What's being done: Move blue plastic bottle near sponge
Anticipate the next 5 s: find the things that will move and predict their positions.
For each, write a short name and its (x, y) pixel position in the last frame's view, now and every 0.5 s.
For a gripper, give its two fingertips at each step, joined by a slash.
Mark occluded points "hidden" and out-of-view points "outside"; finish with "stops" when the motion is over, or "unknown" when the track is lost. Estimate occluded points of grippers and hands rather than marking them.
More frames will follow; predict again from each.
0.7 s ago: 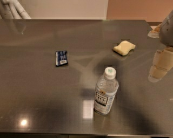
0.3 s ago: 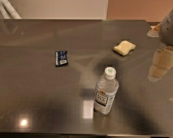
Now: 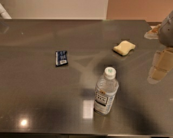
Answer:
clear plastic bottle with white cap: (106, 93) (106, 93) (106, 93) (106, 93) (106, 93) (106, 93) (109, 88) (115, 78) (124, 64) (132, 53) (136, 49)
robot gripper with beige fingers: (145, 36)/(151, 82) (135, 44)/(147, 92) (122, 52)/(139, 103) (110, 58)/(131, 114) (103, 65)/(121, 116) (99, 72)/(111, 107) (103, 71)/(110, 93) (111, 61)/(115, 80) (122, 49)/(123, 65) (131, 41)/(131, 53) (136, 37)/(134, 47)

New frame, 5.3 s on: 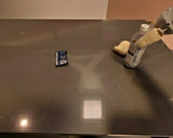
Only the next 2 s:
clear plastic bottle with white cap: (137, 47) (137, 46) (136, 45) (136, 44) (136, 43)
robot gripper with beige fingers: (137, 35)/(136, 44) (137, 34)/(136, 43) (136, 34)/(135, 42) (135, 33)/(135, 43) (134, 32)/(137, 45)

